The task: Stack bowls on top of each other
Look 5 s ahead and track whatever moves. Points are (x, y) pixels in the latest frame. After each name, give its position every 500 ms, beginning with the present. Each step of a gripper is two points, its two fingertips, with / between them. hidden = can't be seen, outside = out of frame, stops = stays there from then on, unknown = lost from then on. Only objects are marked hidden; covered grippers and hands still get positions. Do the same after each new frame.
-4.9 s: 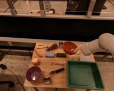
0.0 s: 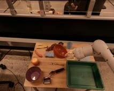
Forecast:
red bowl: (60, 51) (56, 54) (52, 55) (49, 57) (45, 59) (41, 61) (38, 62) (34, 64) (30, 66) (30, 66) (28, 69)
robot's right gripper: (66, 57)/(66, 56) (64, 61)/(63, 60) (59, 65)/(59, 64) (54, 65)/(54, 65) (49, 68)/(49, 67) (45, 70)/(45, 69) (42, 70)/(42, 70) (40, 70)/(39, 70) (38, 70)/(38, 69) (37, 70)/(36, 69) (36, 73)/(35, 72)

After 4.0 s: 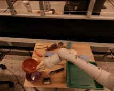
red bowl: (30, 66) (30, 66) (28, 69) (27, 71) (29, 71) (31, 71) (30, 72) (31, 71) (31, 71) stops
robot's right gripper: (38, 70)/(38, 69) (37, 70)/(36, 69) (36, 73)/(35, 72) (35, 74)/(34, 74) (36, 75)/(36, 74) (38, 74)/(37, 73) (38, 74)/(37, 74) (38, 74)/(37, 74) (38, 74)/(37, 73) stops

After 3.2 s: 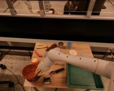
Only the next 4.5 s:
red bowl: (30, 72) (31, 71) (31, 71) (31, 70) (30, 71) (31, 71) (35, 75) stops
robot's right gripper: (37, 75)/(37, 74) (38, 74)/(37, 74) (38, 74)/(37, 73) (38, 73)/(37, 73) (38, 74)/(36, 72) (41, 76)/(32, 70) (43, 76)/(30, 69) (41, 76)/(28, 69) (44, 76)/(32, 68) (44, 75)/(33, 67)

